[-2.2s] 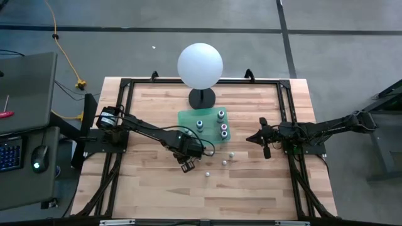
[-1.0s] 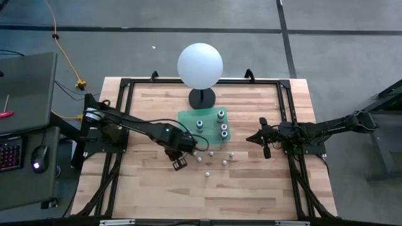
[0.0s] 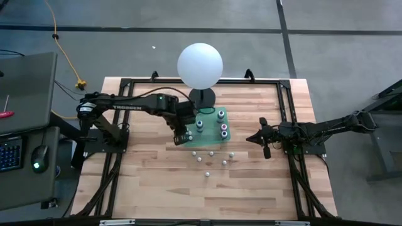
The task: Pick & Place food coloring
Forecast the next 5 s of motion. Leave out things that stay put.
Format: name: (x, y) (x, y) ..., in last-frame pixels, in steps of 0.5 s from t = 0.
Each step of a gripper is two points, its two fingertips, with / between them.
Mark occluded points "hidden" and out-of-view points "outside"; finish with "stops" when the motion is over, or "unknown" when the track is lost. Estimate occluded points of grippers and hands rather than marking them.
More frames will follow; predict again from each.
robot's left gripper: (185, 131)/(185, 133) (193, 128)/(194, 130) (199, 131)/(200, 132) (198, 134)/(199, 135) (199, 136)/(200, 137) (198, 136)/(200, 137) (197, 136)/(198, 137) (197, 138)/(198, 139) (195, 139)/(199, 142) (198, 136)/(202, 140) (196, 131)/(200, 136)

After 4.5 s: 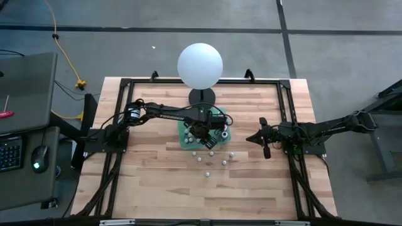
robot's left gripper: (198, 136)/(202, 140) (196, 131)/(200, 136) (198, 139)/(201, 144) (188, 134)/(192, 140) (177, 153)/(181, 159) (185, 166)/(187, 170) (187, 162)/(187, 168) (191, 157)/(193, 163) (186, 151)/(190, 154) (195, 157)/(199, 159) (189, 154)/(195, 156)

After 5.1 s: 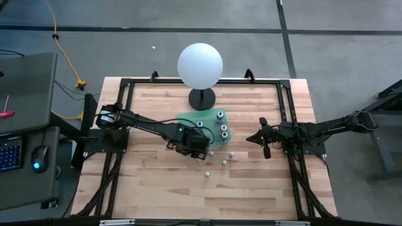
robot's left gripper: (188, 152)/(194, 154) (193, 152)/(199, 153) (192, 151)/(202, 154) (190, 153)/(200, 157) (190, 151)/(200, 155) (190, 151)/(200, 155) (193, 152)/(198, 154) stops

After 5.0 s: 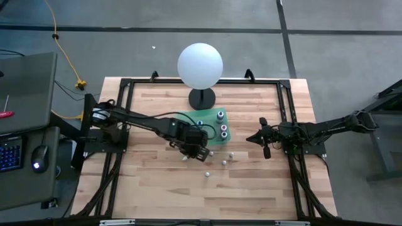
robot's left gripper: (195, 154)/(196, 155) (183, 141)/(185, 142) (179, 120)/(179, 122) (184, 118)/(184, 120) (181, 116)/(181, 117) (182, 120)/(182, 121) (183, 121)/(183, 122) (182, 123)/(183, 125) (183, 123)/(183, 127) (182, 120)/(182, 126) (177, 125)/(177, 130)

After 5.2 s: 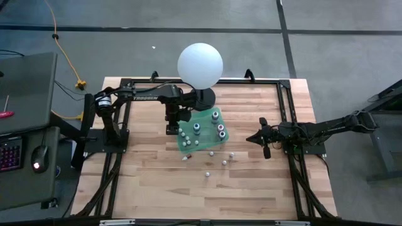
robot's left gripper: (174, 127)/(173, 132) (169, 126)/(169, 131) (166, 146)/(166, 152) (173, 153)/(175, 159) (169, 158)/(172, 163) (174, 158)/(177, 163) (176, 158)/(179, 164) (181, 164)/(183, 169) (181, 162)/(184, 167) (181, 161)/(184, 166) (181, 158)/(184, 164)

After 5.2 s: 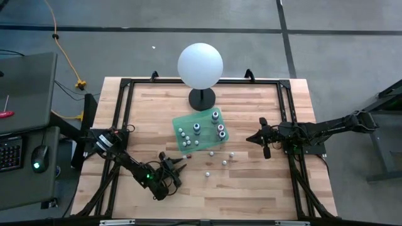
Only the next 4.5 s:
robot's left gripper: (181, 156)/(184, 161) (182, 157)/(185, 162) (175, 161)/(178, 166) (176, 148)/(180, 153) (180, 157)/(183, 162) (182, 160)/(185, 165) (185, 162)/(188, 167) (184, 162)/(187, 168) (190, 163)/(192, 169) (195, 150)/(197, 156)

